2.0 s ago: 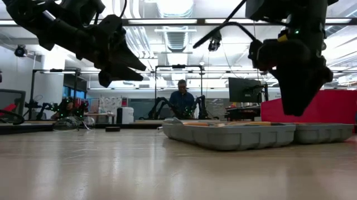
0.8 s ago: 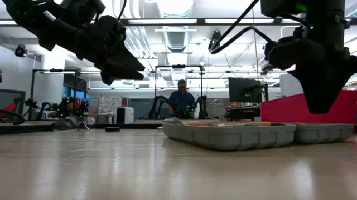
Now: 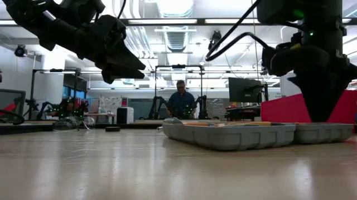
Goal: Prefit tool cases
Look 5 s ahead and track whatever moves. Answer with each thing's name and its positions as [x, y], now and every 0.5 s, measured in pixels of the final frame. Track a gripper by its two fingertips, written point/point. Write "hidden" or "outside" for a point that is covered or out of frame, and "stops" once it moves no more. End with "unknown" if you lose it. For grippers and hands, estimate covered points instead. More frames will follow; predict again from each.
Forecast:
robot's right gripper: [318, 122]/[323, 121] [316, 123]/[326, 123] [316, 127]/[327, 127] [307, 131]/[318, 133] [305, 126]/[316, 132] [311, 123]/[323, 130] [295, 123]/[306, 128] [273, 112]/[283, 116] [275, 107]/[277, 109] [282, 113]/[282, 113] [285, 131]/[285, 131]

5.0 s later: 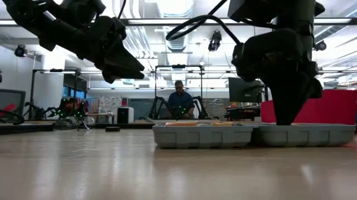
open grey tool case: [254, 136] [254, 136] [256, 136] [259, 136] [258, 136] [251, 136] [245, 136] stops
robot's left gripper: [144, 78]/[144, 70] [144, 78]/[144, 70] [144, 78]/[144, 70] [144, 78]/[144, 71] [144, 78]/[144, 71] [140, 74]/[141, 66] [137, 74]/[138, 66] [135, 74]/[136, 66] [135, 73]/[135, 65] [135, 73]/[135, 65] [134, 70]/[135, 62]
robot's right gripper: [287, 133]/[287, 133] [283, 118]/[283, 118] [295, 126]/[295, 127] [307, 128]/[307, 128] [291, 128]/[291, 128] [271, 124]/[271, 124] [267, 117]/[267, 118] [265, 127]/[265, 127] [259, 116]/[259, 116] [263, 136]/[263, 136] [248, 117]/[248, 117]

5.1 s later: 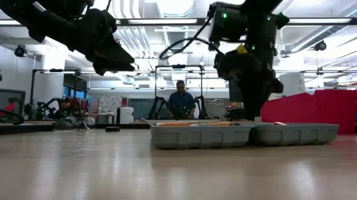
open grey tool case: [244, 136] [243, 136] [247, 136] [250, 135] [245, 135] [245, 135] [255, 135] stops
robot's right gripper: [250, 119]/[250, 119] [257, 131]/[257, 131] [249, 118]/[249, 118] [271, 134]/[271, 134] [254, 115]/[254, 115] [270, 114]/[270, 114] [298, 133]/[298, 133] [296, 121]/[296, 121] [293, 117]/[293, 117] [294, 114]/[294, 114] [296, 127]/[296, 127]

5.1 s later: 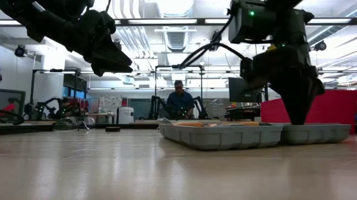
open grey tool case: [254, 136] [252, 135] [251, 135] [249, 135] [247, 135] [247, 135] [247, 135] [243, 135] [242, 135] [225, 136] [237, 136]
robot's right gripper: [305, 138]/[305, 138] [291, 112]/[291, 112] [297, 114]/[297, 114] [296, 118]/[296, 118] [292, 132]/[292, 132] [291, 114]/[291, 114] [298, 123]/[298, 123] [292, 129]/[292, 129] [293, 123]/[293, 123] [285, 142]/[285, 142] [284, 123]/[284, 123]

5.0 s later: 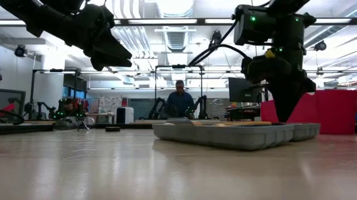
robot's left gripper: [132, 65]/[132, 58] [131, 66]/[131, 58] [129, 67]/[127, 55] [130, 87]/[127, 72] [148, 88]/[148, 76] [181, 89]/[185, 77] [189, 91]/[196, 80] [180, 104]/[190, 89] [177, 108]/[186, 96] [169, 112]/[177, 102] [170, 108]/[177, 97]
robot's right gripper: [284, 123]/[284, 123] [253, 109]/[253, 109] [242, 106]/[247, 106] [256, 103]/[262, 103] [233, 95]/[236, 95] [238, 105]/[240, 105] [250, 74]/[251, 76] [267, 106]/[268, 106] [280, 116]/[281, 116] [280, 114]/[282, 115] [273, 100]/[274, 101]

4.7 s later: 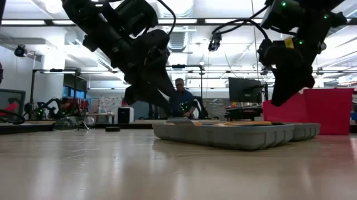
open grey tool case: [237, 136] [237, 136] [237, 136] [237, 136] [237, 136] [228, 135] [221, 135] stops
robot's left gripper: [170, 109]/[177, 98] [170, 108]/[176, 98] [158, 97]/[164, 90] [143, 79]/[150, 73] [138, 74]/[145, 66] [131, 68]/[138, 61] [120, 61]/[125, 52] stops
robot's right gripper: [274, 105]/[276, 106] [267, 93]/[267, 94] [289, 110]/[286, 112] [286, 111]/[280, 113] [286, 125]/[278, 125] [268, 125]/[259, 125] [231, 127]/[225, 126] [219, 113]/[215, 112] [250, 115]/[245, 115] [283, 124]/[278, 123] [288, 125]/[279, 124]

